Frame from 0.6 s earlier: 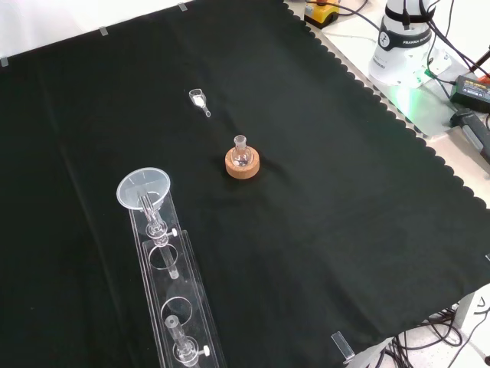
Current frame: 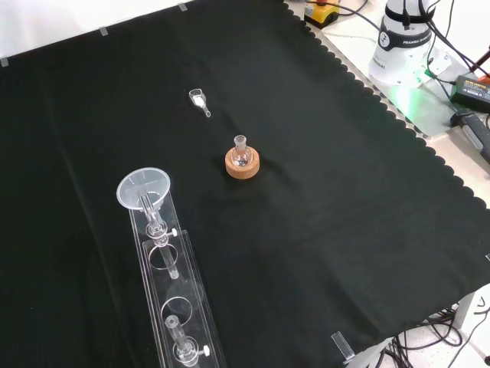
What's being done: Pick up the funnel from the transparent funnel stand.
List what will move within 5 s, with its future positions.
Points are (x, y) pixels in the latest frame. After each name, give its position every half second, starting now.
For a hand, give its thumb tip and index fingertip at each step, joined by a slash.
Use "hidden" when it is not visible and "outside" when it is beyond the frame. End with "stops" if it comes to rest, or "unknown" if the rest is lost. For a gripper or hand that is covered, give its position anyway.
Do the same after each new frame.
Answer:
white five-fingered robot hand: outside outside outside (237, 35)/(148, 25) (205, 105)/(106, 89) (179, 158)/(81, 143) (176, 181)/(92, 177) (193, 200)/(112, 197) (198, 220)/(117, 208) (194, 218)/(112, 198) (183, 217)/(101, 196)

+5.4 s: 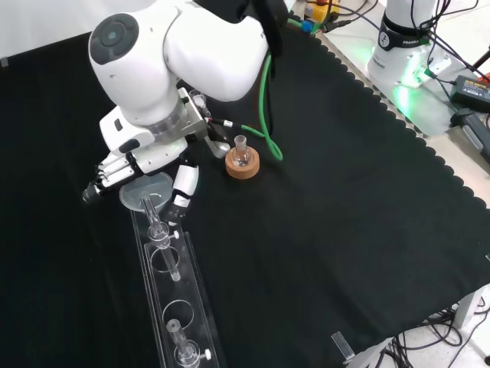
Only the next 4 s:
translucent plastic funnel: (149, 196) (146, 195) (142, 195) (146, 197) (158, 194) (166, 174) (169, 145) (178, 71) (191, 11)
transparent funnel stand: (177, 290) (177, 290) (177, 291) (179, 295) (185, 293) (189, 290) stops
glass tube with white stopcock: (160, 236) (160, 236) (160, 236) (163, 239) (172, 237) (179, 234) stops
white five-fingered robot hand: (171, 223)/(90, 201) (165, 215)/(95, 195) (161, 218)/(102, 201) (165, 218)/(109, 201) (176, 218)/(123, 196) (185, 202)/(131, 173) (188, 175)/(130, 140) (196, 103)/(137, 60) (207, 45)/(151, 0)

